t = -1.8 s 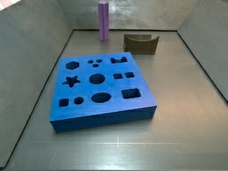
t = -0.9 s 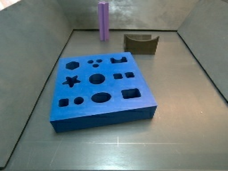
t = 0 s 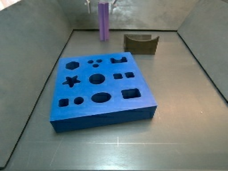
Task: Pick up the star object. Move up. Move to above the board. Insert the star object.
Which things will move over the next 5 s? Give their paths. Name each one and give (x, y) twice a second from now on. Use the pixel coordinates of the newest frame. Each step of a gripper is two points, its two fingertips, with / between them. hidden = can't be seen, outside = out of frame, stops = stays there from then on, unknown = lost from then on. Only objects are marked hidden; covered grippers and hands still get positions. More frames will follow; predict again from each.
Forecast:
purple star peg: (104, 21) (101, 22) (100, 22) (101, 21) (101, 16) (100, 10) (98, 4) (97, 1) hidden hidden hidden
gripper: (111, 13)/(92, 13) (106, 17)/(98, 17) (106, 18)/(98, 17) (107, 17)/(98, 17) (106, 13)/(98, 13) (106, 3)/(97, 3) outside outside outside outside outside

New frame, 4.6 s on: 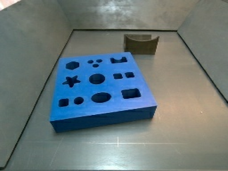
purple star peg: hidden hidden hidden (103, 1) (98, 4) (92, 11) (87, 22) (82, 33) (78, 39) (72, 46) (67, 52)
gripper: outside outside outside outside outside outside (96, 19)/(79, 16) (96, 28)/(82, 23) (87, 38)/(75, 32) (88, 41)/(77, 35) (79, 50)/(70, 43)

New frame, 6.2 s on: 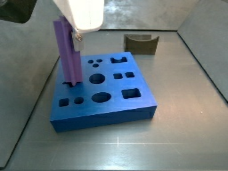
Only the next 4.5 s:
purple star peg: (69, 52) (66, 54) (67, 52) (73, 53) (80, 53) (80, 56) (71, 64) (63, 69) (64, 72) (65, 74)
blue board with shaped holes: (101, 89) (101, 89) (101, 89) (105, 88) (110, 87) (110, 87) (102, 90) (94, 93) stops
gripper: (81, 50)/(75, 43) (77, 52)/(73, 44) (79, 52)/(75, 44) (84, 54)/(78, 47) (87, 58)/(81, 51) (94, 56)/(88, 49) (78, 64)/(74, 58) (74, 68)/(71, 61) (76, 70)/(73, 62) (74, 73)/(72, 65)

